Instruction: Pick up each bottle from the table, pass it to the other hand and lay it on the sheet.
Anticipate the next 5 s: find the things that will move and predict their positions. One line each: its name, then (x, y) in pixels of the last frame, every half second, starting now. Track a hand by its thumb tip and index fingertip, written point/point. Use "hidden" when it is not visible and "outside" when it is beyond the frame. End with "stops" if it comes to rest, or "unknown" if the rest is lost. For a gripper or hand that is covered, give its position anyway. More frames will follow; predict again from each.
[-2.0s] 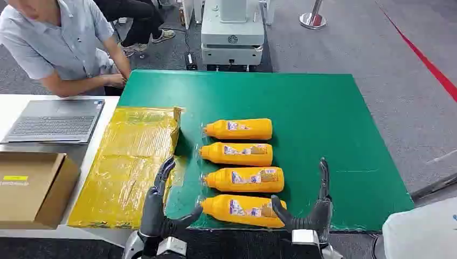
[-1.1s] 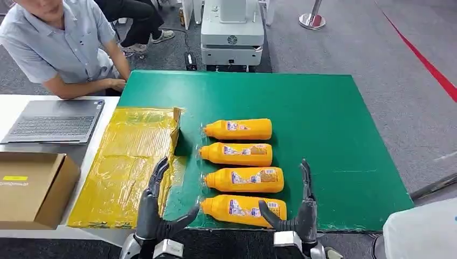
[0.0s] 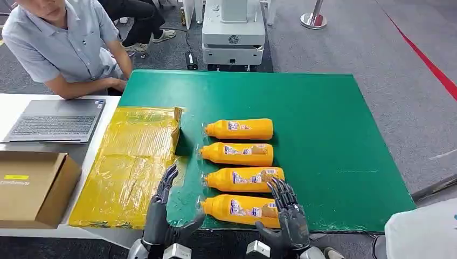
orange detergent bottle: (243, 210) (243, 210) (243, 210) (243, 210) (243, 210) (243, 209) (243, 208) (242, 207) (242, 206) (241, 204) (241, 200)
right robot hand: (257, 223)/(269, 182) (258, 230)/(267, 189) (268, 227)/(274, 187) (269, 230)/(275, 191) (269, 232)/(275, 192) (268, 231)/(273, 192) (265, 230)/(270, 190) (263, 228)/(267, 189) (262, 227)/(266, 188) (262, 225)/(262, 191) (262, 220)/(260, 188)
bystander's hand with tape measure: outside outside outside (456, 132)/(446, 119) (455, 133)/(441, 119) (450, 137)/(434, 123) (443, 143)/(427, 129) (437, 148)/(420, 135) (433, 152)/(419, 140) (430, 155)/(418, 142) (437, 144)/(421, 140)

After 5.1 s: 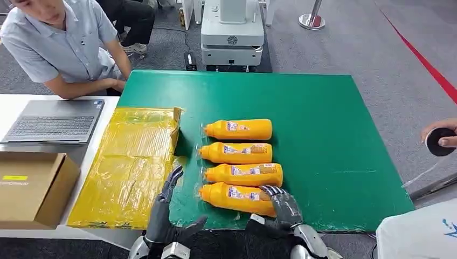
orange detergent bottle: (241, 199) (239, 193) (237, 187) (236, 182) (221, 196) (217, 202) (208, 199) (179, 189) (150, 179) (128, 170) (132, 167)
left robot hand: (206, 218)/(182, 170) (209, 218)/(190, 172) (212, 218)/(197, 174) (215, 218)/(205, 176) (222, 212)/(204, 177) (223, 208)/(211, 170) (217, 204)/(209, 175) (195, 194)/(188, 167) (172, 185)/(166, 158) (154, 177)/(150, 151) (157, 178)/(158, 149)
right robot hand: (261, 219)/(260, 187) (256, 218)/(258, 186) (250, 216)/(256, 185) (245, 215)/(254, 184) (233, 226)/(238, 192) (229, 228)/(234, 193) (226, 225)/(240, 183) (226, 221)/(241, 181) (225, 217)/(243, 180) (225, 213)/(244, 178) (226, 213)/(246, 176)
bystander's hand with tape measure: (439, 142)/(421, 139) (443, 146)/(427, 142) (447, 151)/(433, 145) (451, 156)/(438, 148) (453, 170)/(440, 158) (454, 169)/(445, 157) (452, 155)/(443, 148) (449, 151)/(440, 144) (445, 146)/(437, 139) stops
bystander's hand with bead bracelet: outside outside outside outside outside outside outside outside outside (354, 188)/(336, 192) (365, 189)/(347, 194)

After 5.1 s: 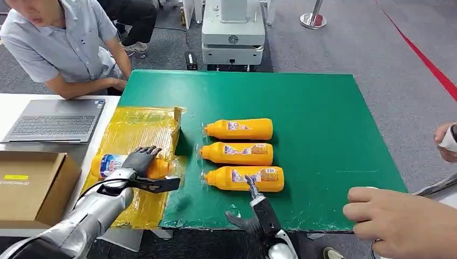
orange detergent bottle: (133, 167) (134, 164) (134, 164) (134, 163) (136, 152) (140, 135) (143, 117) (144, 109) stops
orange detergent bottle: (243, 179) (243, 179) (243, 179) (243, 179) (243, 178) (243, 178) (243, 177) (243, 176) (244, 176) (243, 175) (242, 167)
left robot hand: (157, 178)/(159, 148) (161, 180)/(164, 150) (177, 185)/(175, 149) (194, 190)/(186, 148) (205, 193)/(196, 148) (214, 194)/(206, 148) (222, 195)/(216, 149) (225, 196)/(220, 150) (224, 197)/(220, 151) (223, 197)/(219, 150) (217, 186)/(197, 140)
right robot hand: (226, 212)/(246, 176) (227, 214)/(247, 178) (246, 207)/(256, 171) (264, 200)/(266, 163) (267, 196)/(268, 160) (260, 195)/(266, 160) (253, 194)/(264, 160) (252, 192)/(264, 160) (256, 191)/(266, 161) (259, 192)/(266, 163) (259, 194)/(265, 168)
seated person's hand, left in image: (121, 79)/(126, 86) (121, 79)/(126, 85) (121, 83)/(123, 90) (120, 88)/(120, 95) (121, 86)/(120, 93) (122, 80)/(123, 87) (124, 74)/(126, 81) (124, 74)/(127, 81) (123, 78)/(127, 84) stops
bystander's hand with tape measure: (444, 144)/(436, 137) (445, 145)/(436, 138) (429, 132)/(416, 123) (413, 119)/(396, 108) (401, 120)/(383, 108) (391, 129)/(375, 119) (382, 138)/(366, 129) (379, 138)/(364, 132) (381, 132)/(367, 129) (386, 123)/(372, 125) (411, 106)/(391, 116)
bystander's hand with bead bracelet: (368, 190)/(349, 195) (454, 174)/(441, 181) outside outside outside outside outside outside outside outside outside

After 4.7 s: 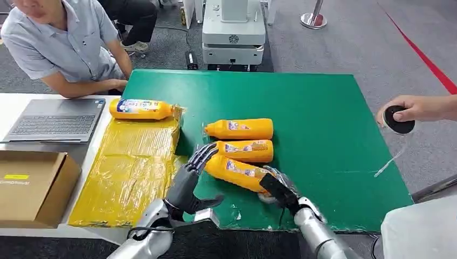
orange detergent bottle: (241, 174) (243, 162) (218, 157) (211, 181) (214, 184) (216, 180) (205, 176) (195, 171) (182, 169) (166, 170) (154, 170)
left robot hand: (223, 197)/(217, 148) (214, 180)/(184, 135) (211, 187)/(195, 156) (210, 181)/(199, 145) (214, 181)/(209, 152) (216, 178)/(212, 154) (211, 178)/(203, 152) (206, 178)/(195, 150) (198, 178)/(189, 151) (187, 178)/(185, 155) (179, 179)/(182, 156)
right robot hand: (260, 195)/(264, 167) (258, 193)/(266, 169) (236, 198)/(241, 167) (234, 217)/(234, 185) (233, 220)/(235, 188) (236, 211)/(239, 182) (239, 207)/(242, 176) (241, 203)/(246, 171) (240, 202)/(245, 169) (237, 203)/(243, 169) (235, 204)/(241, 169)
bystander's hand with tape measure: (394, 116)/(378, 122) (423, 100)/(399, 112) (451, 123)/(419, 134) (449, 133)/(417, 142) (446, 113)/(416, 127) (444, 104)/(416, 119) (441, 105)/(411, 119) (437, 106)/(406, 119) (439, 106)/(410, 119) (446, 105)/(420, 119) (451, 105)/(427, 119)
bystander's hand with bead bracelet: outside outside (453, 183)/(442, 187) outside (456, 190)/(450, 193) outside outside outside outside outside (413, 210)/(393, 218)

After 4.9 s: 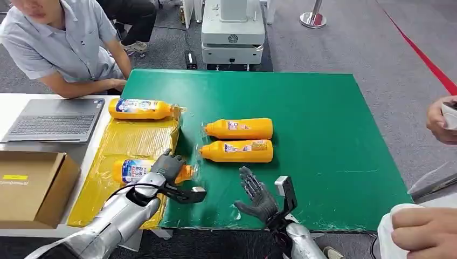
orange detergent bottle: (154, 171) (153, 168) (152, 165) (151, 167) (151, 170) (142, 157) (130, 133) (129, 126) stops
orange detergent bottle: (236, 151) (236, 151) (236, 151) (236, 151) (236, 151) (236, 151) (236, 151) (236, 151) (245, 192) (249, 205) (249, 205)
orange detergent bottle: (239, 129) (239, 129) (239, 129) (239, 129) (239, 129) (239, 129) (239, 129) (239, 129) (239, 129) (240, 132) (243, 154)
left robot hand: (179, 179)/(181, 157) (181, 177)/(186, 152) (184, 176)/(190, 146) (197, 185)/(200, 147) (207, 193)/(200, 147) (207, 196)/(185, 146) (207, 197)/(183, 148) (207, 202)/(184, 152) (202, 208)/(176, 160) (191, 205)/(167, 161) (191, 204)/(165, 162)
right robot hand: (235, 204)/(241, 170) (236, 203)/(242, 168) (237, 202)/(243, 166) (241, 201)/(251, 163) (253, 191)/(269, 153) (269, 177)/(296, 141) (279, 182)/(311, 142) (290, 190)/(313, 145) (316, 215)/(337, 158) (324, 223)/(347, 165) (320, 218)/(337, 164)
seated person's hand, left in image: (121, 79)/(126, 86) (121, 80)/(126, 86) (121, 80)/(126, 86) (121, 78)/(125, 84) (125, 102)/(123, 113) (123, 136)/(112, 150) (111, 122)/(105, 140) (172, 138)/(167, 152) (218, 190)/(213, 200) (237, 142)/(231, 153) (211, 110)/(211, 116)

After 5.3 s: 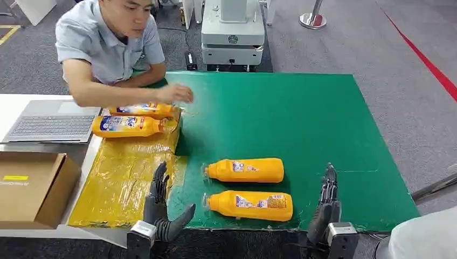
left robot hand: (193, 205)/(165, 163) (182, 217)/(180, 169) (163, 211)/(174, 166) (147, 194)/(154, 156) (161, 187)/(146, 152) (171, 186)/(147, 151) (173, 185)/(149, 151) (175, 185)/(150, 151) stops
right robot hand: (316, 215)/(329, 164) (312, 210)/(322, 169) (286, 217)/(303, 176) (271, 218)/(288, 179) (262, 215)/(278, 179) (258, 214)/(273, 178) (255, 214)/(270, 178) (254, 214)/(269, 177) (253, 213)/(268, 176) (253, 214)/(267, 178) (253, 218)/(267, 180)
seated person's hand, left in image: (188, 98)/(193, 99) (126, 71)/(129, 76) (117, 75)/(120, 84) (121, 80)/(125, 87) stops
bystander's hand with tape measure: outside outside outside (456, 132)/(436, 119) (456, 134)/(436, 122) (456, 135)/(438, 122) (456, 135)/(437, 122) (455, 138)/(433, 125) (454, 140)/(429, 127) (452, 143)/(426, 129) (449, 145)/(423, 131)

